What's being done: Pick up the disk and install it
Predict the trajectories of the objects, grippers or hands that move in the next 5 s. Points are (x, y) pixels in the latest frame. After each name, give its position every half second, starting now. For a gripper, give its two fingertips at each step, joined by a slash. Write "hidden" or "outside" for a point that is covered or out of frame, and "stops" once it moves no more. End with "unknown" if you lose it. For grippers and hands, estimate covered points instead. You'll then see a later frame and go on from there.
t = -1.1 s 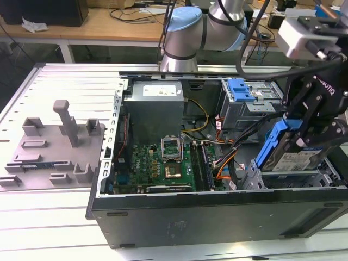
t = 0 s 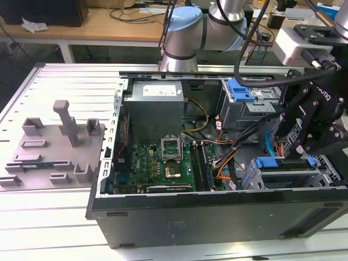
gripper: (281, 136)/(291, 156) (281, 135)/(293, 158) (281, 136)/(293, 158) (282, 135)/(294, 158) (285, 135)/(295, 157) (283, 135)/(293, 157) (278, 127)/(288, 146) (276, 125)/(287, 141) (280, 130)/(292, 145) (281, 131)/(294, 145) (277, 124)/(290, 137)

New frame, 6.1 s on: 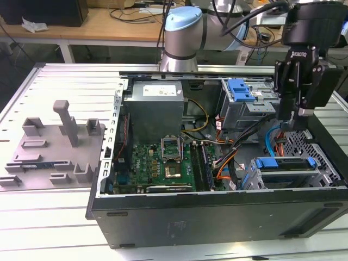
gripper: (285, 120)/(299, 129) (288, 119)/(302, 127) (301, 117)/(316, 126) (300, 112)/(315, 119) (292, 106)/(306, 111) (288, 108)/(300, 113) (286, 112)/(298, 118) (284, 118)/(293, 122) (283, 121)/(293, 125) (285, 122)/(292, 125) (285, 123)/(292, 126)

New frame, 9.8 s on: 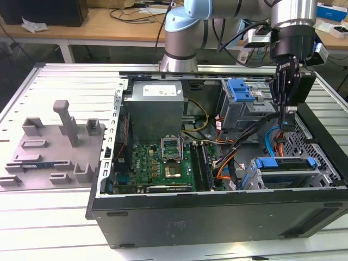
black power connector with red and orange wires: (288, 128) (288, 128) (288, 128) (288, 128) (288, 130) (289, 132) (289, 134) (291, 134) stops
gripper: (286, 125)/(288, 126) (286, 125)/(288, 126) (286, 125)/(287, 126) (286, 125)/(287, 126) (285, 126)/(287, 126) (286, 129)/(288, 129) (286, 131)/(288, 132) (291, 130)/(292, 131) stops

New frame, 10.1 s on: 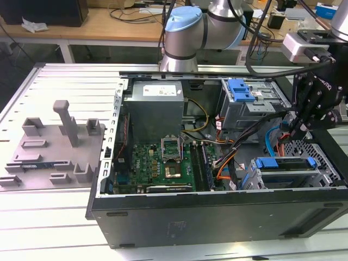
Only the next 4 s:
black power connector with red and orange wires: (294, 136) (294, 137) (295, 138) (295, 139) (296, 140) (296, 141) stops
gripper: (295, 133)/(297, 135) (295, 133)/(297, 136) (297, 136)/(298, 138) (297, 137)/(299, 140) (298, 138)/(299, 141) stops

